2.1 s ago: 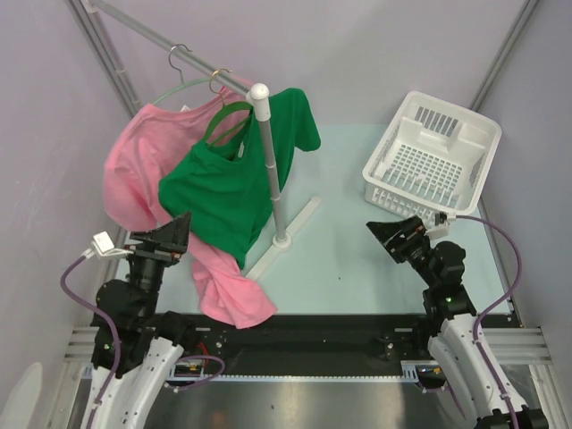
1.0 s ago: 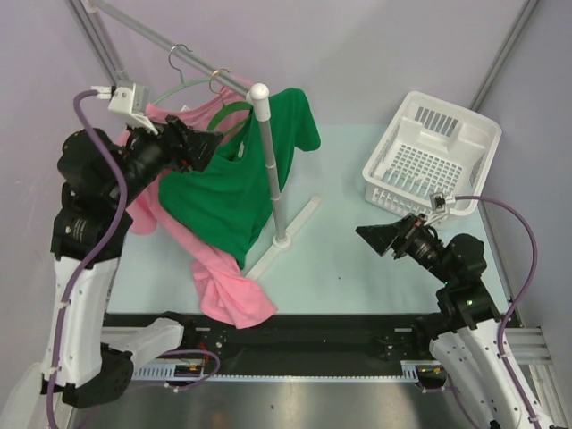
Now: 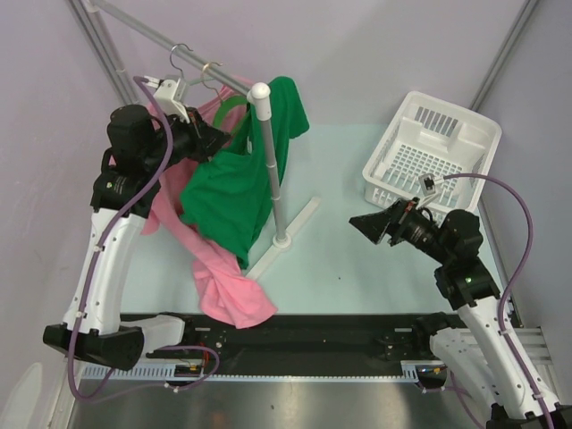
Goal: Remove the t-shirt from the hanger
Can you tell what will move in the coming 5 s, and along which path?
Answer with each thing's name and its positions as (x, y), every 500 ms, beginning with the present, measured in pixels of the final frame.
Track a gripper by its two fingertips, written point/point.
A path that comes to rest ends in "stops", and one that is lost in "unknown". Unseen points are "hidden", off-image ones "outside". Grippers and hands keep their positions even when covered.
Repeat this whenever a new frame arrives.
green t-shirt: (241, 177) (234, 177) (238, 203) (256, 204) (266, 199) (264, 202) (265, 209) (271, 217) (270, 218) (269, 212) (271, 208)
dark green hanger: (234, 128) (226, 127) (228, 163) (254, 163) (269, 156) (271, 158) (272, 171) (272, 192) (271, 193) (269, 187) (269, 186)
robot's left gripper: (228, 134)/(229, 134) (216, 136)/(216, 136) (214, 170)/(214, 170) (250, 174)/(250, 174) (265, 159)/(265, 159) (266, 162)/(266, 162) (265, 165)/(267, 166) (264, 159)/(274, 163) (253, 182)/(262, 184) (251, 179)/(251, 179) (242, 178)/(242, 178)
robot's right gripper: (351, 218)/(366, 216) (348, 217)/(364, 216) (345, 209)/(362, 209) (333, 163)/(349, 167) (287, 147)/(304, 150) (285, 146)/(297, 150) (298, 145)/(298, 145) (292, 152)/(292, 152) (288, 155)/(288, 155) (293, 161)/(293, 161) (306, 155)/(306, 155)

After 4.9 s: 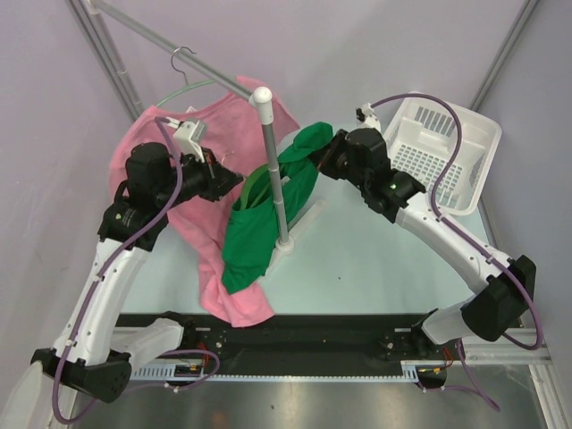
green t-shirt: (271, 207) (272, 211) (279, 209) (275, 216) (274, 218) (275, 219) (284, 206) (286, 208) (284, 213) (280, 217) (278, 220)
robot's left gripper: (241, 177)/(241, 177) (244, 184)/(244, 184) (248, 190)/(248, 190) (247, 186)/(247, 186) (247, 187)/(247, 187) (247, 188)/(247, 188) (247, 190)/(247, 190) (247, 190)/(247, 190) (242, 190)/(242, 190) stops
robot's right gripper: (312, 155)/(312, 155) (298, 150)/(298, 150) (334, 140)/(334, 140) (329, 152)/(350, 154) (329, 160)/(347, 151) (314, 155)/(315, 155) (347, 127)/(347, 127) (369, 135)/(369, 135) (425, 159)/(425, 159) (338, 137)/(355, 132) (307, 161)/(320, 145)

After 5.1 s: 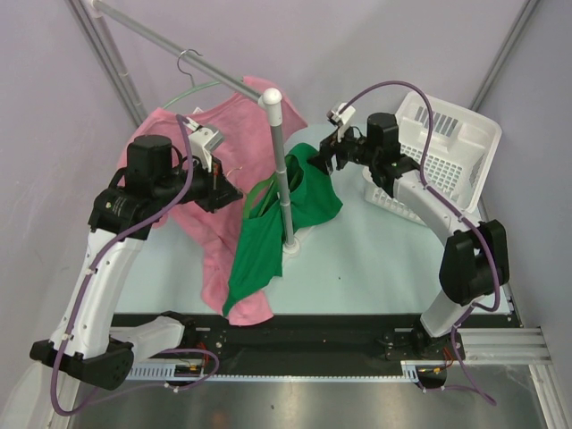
green t-shirt: (279, 220) (282, 220) (284, 209) (286, 209) (282, 225) (279, 234) (278, 233) (283, 226) (288, 214) (291, 207) (289, 216)
dark green hanger: (269, 196) (270, 196) (271, 194) (273, 190) (273, 189) (274, 189) (277, 189) (289, 164) (308, 126) (318, 104) (309, 124)
robot's left gripper: (242, 194)/(242, 194) (244, 195)/(244, 195) (245, 197)/(245, 197) (246, 191)/(246, 191) (245, 191)/(245, 191) (254, 180)/(254, 180) (258, 177)/(258, 177) (250, 172)/(262, 178) (222, 191)/(242, 198) (227, 208)/(245, 213) (244, 214)/(261, 216)
robot's right gripper: (307, 160)/(319, 145) (303, 154)/(306, 149) (305, 131)/(305, 131) (328, 120)/(328, 120) (330, 154)/(333, 154) (325, 139)/(340, 143) (281, 151)/(291, 160) (286, 130)/(287, 131) (319, 82)/(320, 83) (310, 71)/(312, 71) (303, 97)/(304, 98)

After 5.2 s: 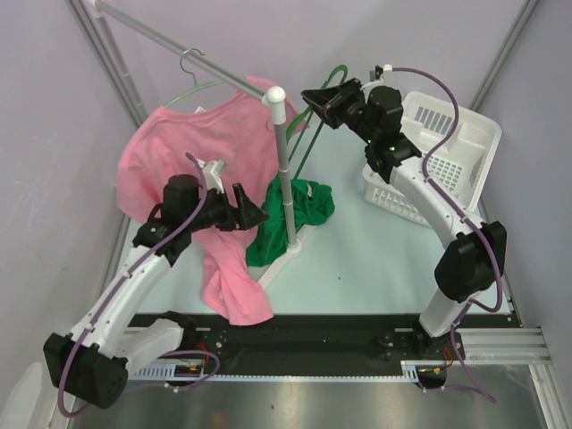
green t-shirt: (289, 218) (288, 216) (284, 218) (278, 226) stops
dark green hanger: (307, 131) (306, 130) (318, 132) (326, 136) (293, 146) (279, 154) (274, 159) (260, 151) (253, 137) (271, 141) (260, 148)
robot's left gripper: (249, 216)/(268, 216) (262, 235)/(272, 234) (240, 227)/(240, 227) (215, 239)/(237, 232) (237, 185)/(257, 185) (252, 184)/(258, 184) (257, 184)/(262, 184) (243, 188)/(243, 188) (236, 155)/(236, 155) (255, 160)/(255, 160) (228, 159)/(256, 172)
robot's right gripper: (304, 94)/(305, 95) (304, 90)/(304, 91) (318, 93)/(318, 94) (339, 92)/(339, 93) (293, 101)/(294, 103) (282, 117)/(282, 118) (283, 114)/(283, 116) (296, 121)/(298, 132) (348, 114)/(351, 124) (335, 153)/(344, 159) (305, 183)/(324, 184)

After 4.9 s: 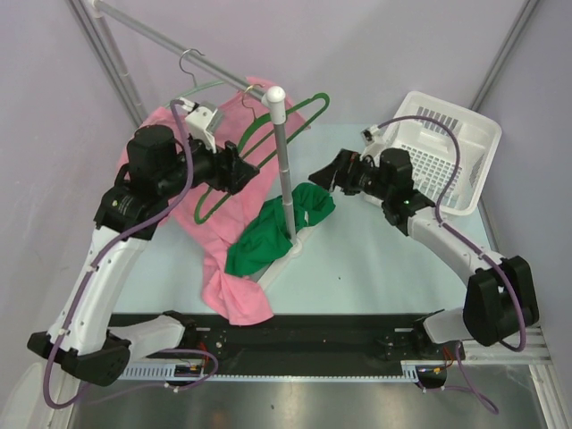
green t-shirt: (277, 228) (277, 228) (282, 223) (320, 186) (425, 114) (466, 113) (432, 152) (415, 167) stops
dark green hanger: (261, 146) (258, 157) (256, 155) (259, 161) (259, 159) (257, 155) (256, 152) (261, 148) stops
pink t-shirt: (209, 186) (209, 186) (209, 186) (211, 185) (221, 178) (225, 176) (226, 176) (225, 176) (224, 176) (225, 176) (228, 173)
robot's left gripper: (238, 158)/(259, 169) (185, 191)/(215, 199) (186, 204)/(214, 208) (185, 204)/(213, 207) (186, 205)/(214, 208) (165, 205)/(196, 205) (146, 208)/(178, 201) (131, 179)/(165, 165) (152, 118)/(186, 110) (174, 101)/(203, 102) (195, 103)/(209, 105)
robot's right gripper: (311, 176)/(329, 178) (287, 216)/(307, 215) (287, 213)/(288, 213) (352, 138)/(352, 138) (475, 1)/(475, 1) outside (435, 88)/(435, 89) (403, 142)/(429, 156) (368, 138)/(394, 146) (363, 147)/(388, 155) (366, 148)/(389, 157)

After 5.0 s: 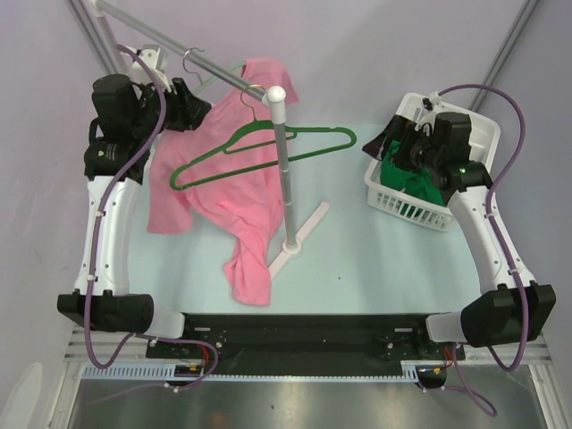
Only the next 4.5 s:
dark green hanger: (262, 146) (261, 146) (259, 148) (257, 149) (257, 149) (255, 154) (254, 160) (257, 159) (258, 162) (257, 166)
pink t-shirt: (228, 173) (231, 172) (219, 177) (232, 179) (234, 179) (222, 180) (210, 201) (224, 223) (245, 230) (250, 236)
pale mint hanger: (208, 97) (212, 99) (211, 104) (223, 110) (220, 107) (202, 103) (177, 139) (214, 169) (255, 187) (266, 192)
robot's left gripper: (194, 103)/(209, 104) (196, 106)/(210, 108) (187, 97)/(202, 100) (189, 100)/(211, 105) (210, 109)/(214, 110) (198, 105)/(199, 105) (170, 146)/(171, 146) (205, 178)/(206, 178) (256, 189)/(257, 189) (265, 192)/(265, 192)
robot's right gripper: (365, 148)/(389, 157) (365, 146)/(387, 155) (363, 145)/(385, 155) (363, 146)/(385, 156) (360, 148)/(382, 158) (357, 149)/(379, 159) (356, 150)/(378, 160) (353, 150)/(373, 160) (320, 164)/(332, 176) (294, 177)/(299, 186)

